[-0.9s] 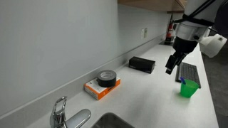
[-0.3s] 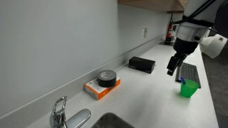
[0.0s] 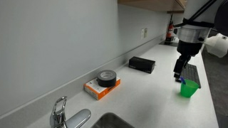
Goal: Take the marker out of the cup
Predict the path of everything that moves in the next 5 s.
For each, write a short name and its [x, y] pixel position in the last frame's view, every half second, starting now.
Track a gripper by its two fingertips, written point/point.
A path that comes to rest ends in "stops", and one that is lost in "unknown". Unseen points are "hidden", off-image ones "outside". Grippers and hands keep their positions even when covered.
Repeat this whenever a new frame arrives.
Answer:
marker with blue cap: [186, 86] [186, 86] [186, 86] [186, 86] [186, 86] [186, 86] [186, 75] [176, 71] [168, 99] [159, 107] [150, 107]
gripper: [183, 68]/[177, 77] [188, 68]/[183, 78] [190, 72]/[186, 82] [188, 74]/[184, 83] [185, 76]/[183, 80] [183, 76]/[182, 77] [186, 64]/[185, 65] [180, 59]/[179, 60] [167, 91]/[166, 93] [154, 91]/[153, 92] [150, 81]/[144, 86]

